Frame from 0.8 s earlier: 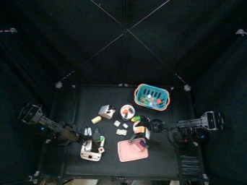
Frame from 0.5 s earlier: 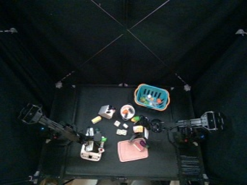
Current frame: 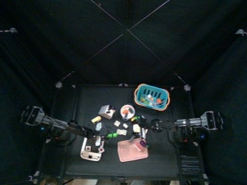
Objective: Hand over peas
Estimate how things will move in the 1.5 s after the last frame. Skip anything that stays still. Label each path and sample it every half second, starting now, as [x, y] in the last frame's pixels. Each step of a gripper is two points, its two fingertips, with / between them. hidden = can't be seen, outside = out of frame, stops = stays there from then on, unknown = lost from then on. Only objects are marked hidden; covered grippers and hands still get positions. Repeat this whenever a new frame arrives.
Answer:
green toy pea pod: [112, 136] [115, 134] [118, 133] [121, 131]
robot's left gripper: [110, 133]/[110, 141] [118, 129]/[117, 136] [119, 128]/[119, 135] [120, 129]/[119, 136]
robot's right gripper: [130, 134]/[130, 125] [126, 135]/[126, 126] [123, 136]/[123, 127] [122, 136]/[121, 128]

